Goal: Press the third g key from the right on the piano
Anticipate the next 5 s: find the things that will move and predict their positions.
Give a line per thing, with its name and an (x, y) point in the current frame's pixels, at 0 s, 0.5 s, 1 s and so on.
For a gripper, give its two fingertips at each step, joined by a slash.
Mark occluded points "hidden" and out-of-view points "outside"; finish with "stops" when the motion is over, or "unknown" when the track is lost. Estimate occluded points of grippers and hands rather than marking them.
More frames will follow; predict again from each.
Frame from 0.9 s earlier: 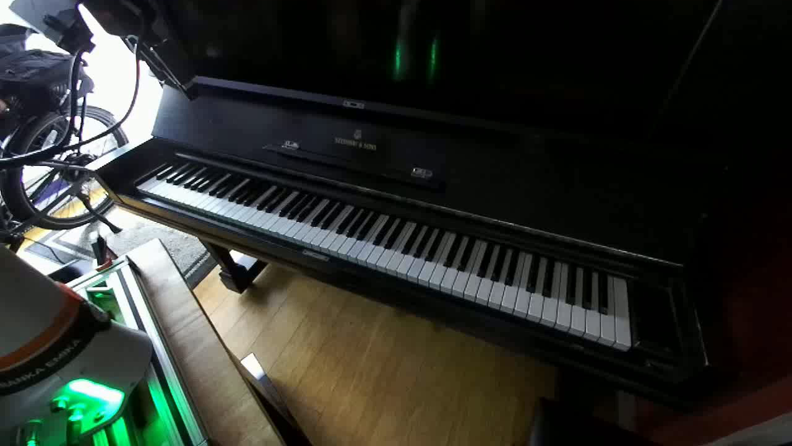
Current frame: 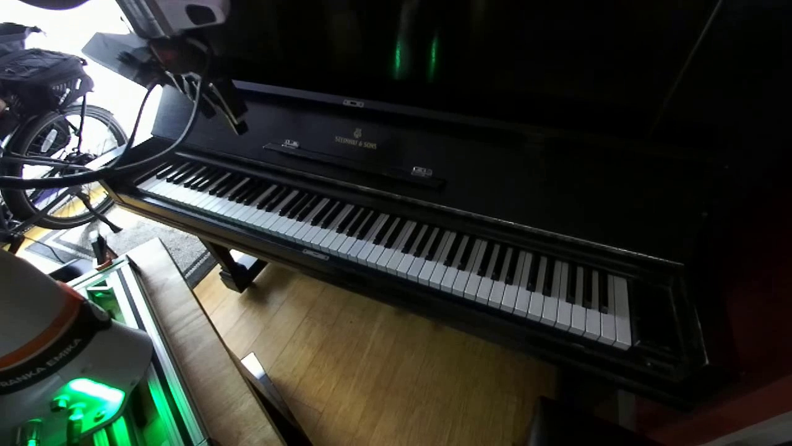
gripper: (246, 134)/(216, 120) (298, 187)/(262, 173) (310, 201)/(274, 186) (334, 218)/(294, 210) (369, 244)/(328, 238) (388, 254)/(347, 248) (400, 258)/(365, 252) (402, 264)/(391, 263) (403, 266)/(403, 266) (407, 268)/(407, 268) (408, 270)/(407, 270)

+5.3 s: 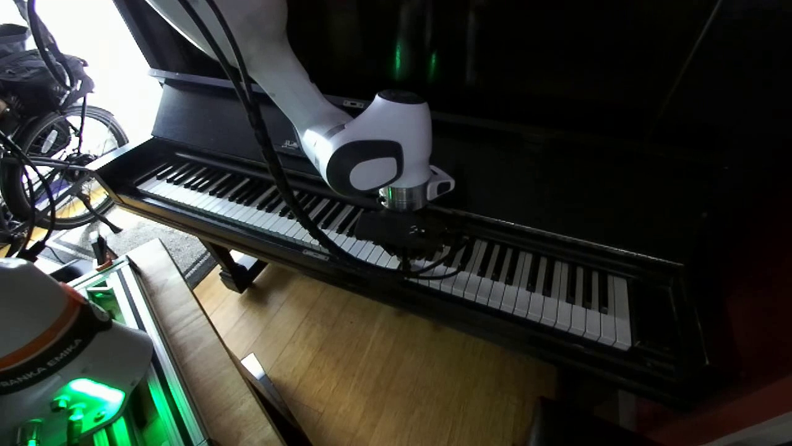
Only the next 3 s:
gripper: (408, 270)/(407, 270) (408, 270)/(407, 270) (408, 267)/(408, 267) (422, 255)/(414, 254) (438, 241)/(405, 238) (441, 226)/(396, 224) (434, 210)/(388, 211)

